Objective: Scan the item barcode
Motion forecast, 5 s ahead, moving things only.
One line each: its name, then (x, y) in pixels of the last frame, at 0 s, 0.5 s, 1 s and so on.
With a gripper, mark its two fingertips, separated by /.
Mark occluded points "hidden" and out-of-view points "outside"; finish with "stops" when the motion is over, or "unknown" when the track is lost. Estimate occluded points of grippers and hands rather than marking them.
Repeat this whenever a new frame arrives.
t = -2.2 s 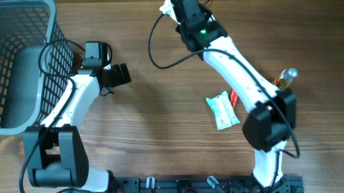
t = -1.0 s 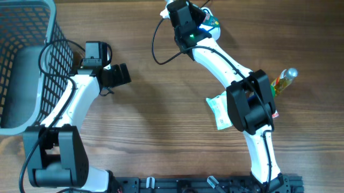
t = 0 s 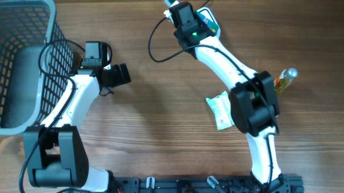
green 3M packet: (190, 12) (197, 44) (197, 91) (197, 100) stops
robot's right gripper: (192, 22)/(192, 22) (200, 61)/(201, 61) (191, 96)/(211, 93) (188, 94)/(213, 90) (174, 67)/(198, 64) (173, 64)/(197, 61) (174, 55)/(199, 52) (207, 49)/(239, 40) (281, 99)/(317, 93) (279, 100)/(313, 93) (260, 98)/(294, 91)

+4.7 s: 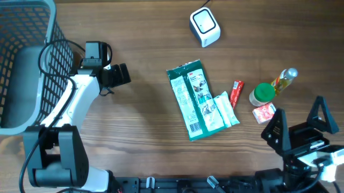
robot's left gripper: (103, 83)/(126, 75) (103, 83)/(126, 75) (103, 83)/(126, 75) (103, 83)/(126, 75) (103, 83)/(126, 75) (103, 83)/(126, 75) (100, 78)/(124, 70) (83, 63)/(112, 55) (92, 68)/(121, 63) (83, 83)/(114, 77) (84, 101)/(114, 96)
robot's right gripper: (279, 108)/(318, 96) (253, 97)/(284, 90) (240, 100)/(267, 97) (237, 102)/(265, 97) stops

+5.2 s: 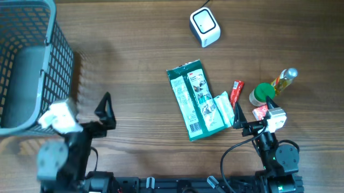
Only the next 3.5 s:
robot's left gripper: (74, 98)/(106, 93) (58, 97)/(95, 103) (77, 93)/(108, 98) (89, 95)/(116, 97) (94, 102)/(120, 102) stops

